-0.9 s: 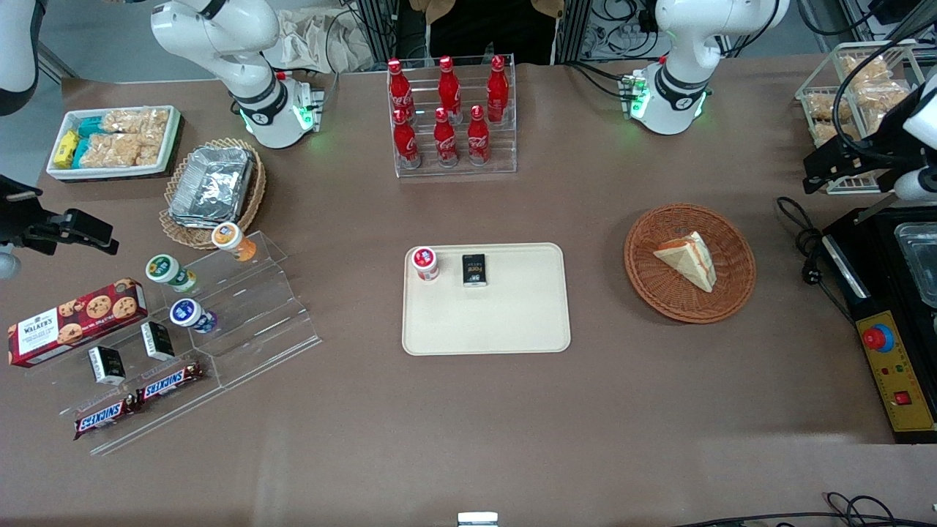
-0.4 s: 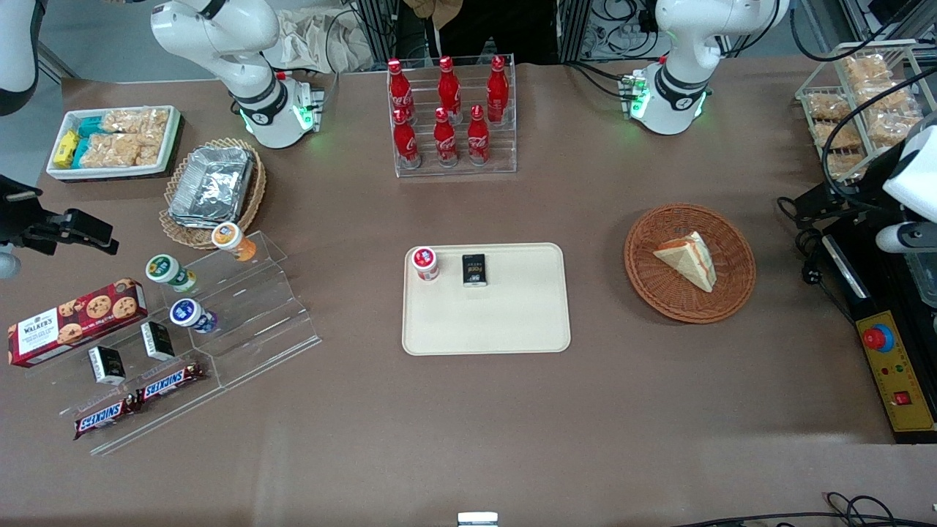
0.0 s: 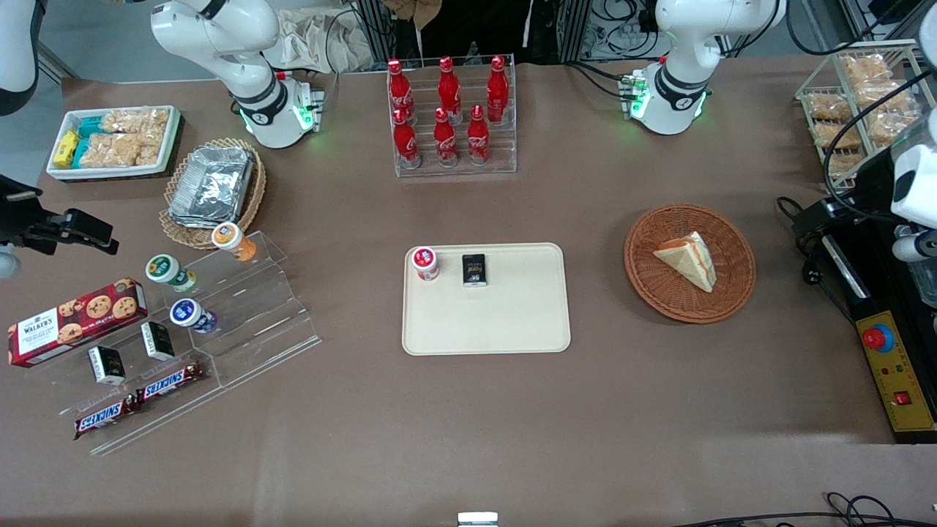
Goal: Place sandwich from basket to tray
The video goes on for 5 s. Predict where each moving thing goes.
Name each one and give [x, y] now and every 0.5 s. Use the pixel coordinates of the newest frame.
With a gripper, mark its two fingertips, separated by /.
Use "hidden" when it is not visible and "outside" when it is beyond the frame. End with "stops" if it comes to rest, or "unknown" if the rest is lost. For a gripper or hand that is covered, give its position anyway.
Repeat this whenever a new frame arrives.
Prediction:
triangular sandwich: [688, 259] [688, 259] [688, 259] [688, 259] [688, 259] [689, 259] [690, 254] [665, 261] [618, 284] hidden hidden
gripper: [799, 233]/[852, 213] [754, 239]/[786, 208] [725, 255]/[748, 223] [701, 270]/[720, 239] [689, 265]/[707, 236] [687, 260]/[696, 247] [689, 251]/[696, 245] [658, 245]/[669, 240] [588, 276]/[599, 275] [552, 293]/[563, 293] [543, 295]/[562, 296]

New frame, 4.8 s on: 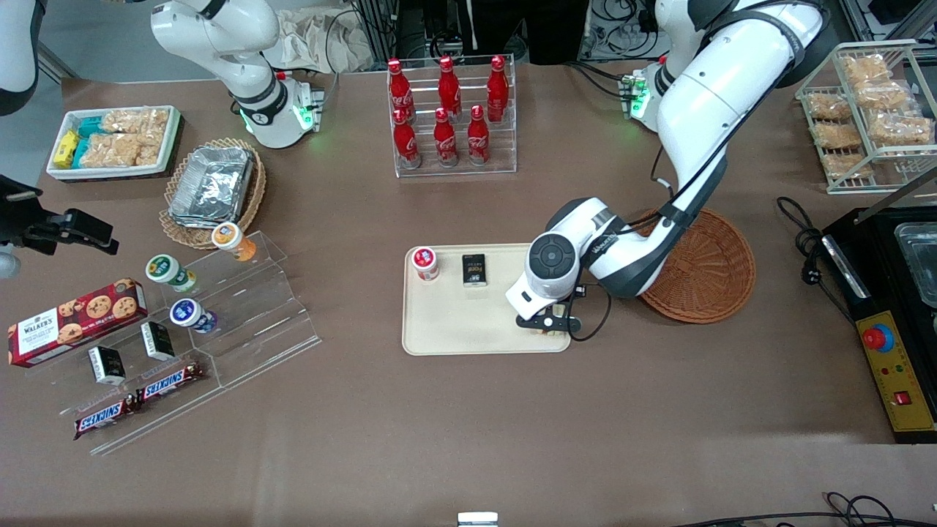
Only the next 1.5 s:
gripper: [548, 295]/[559, 295] [534, 299]/[571, 300] [586, 293]/[633, 283] [731, 249]/[785, 233]

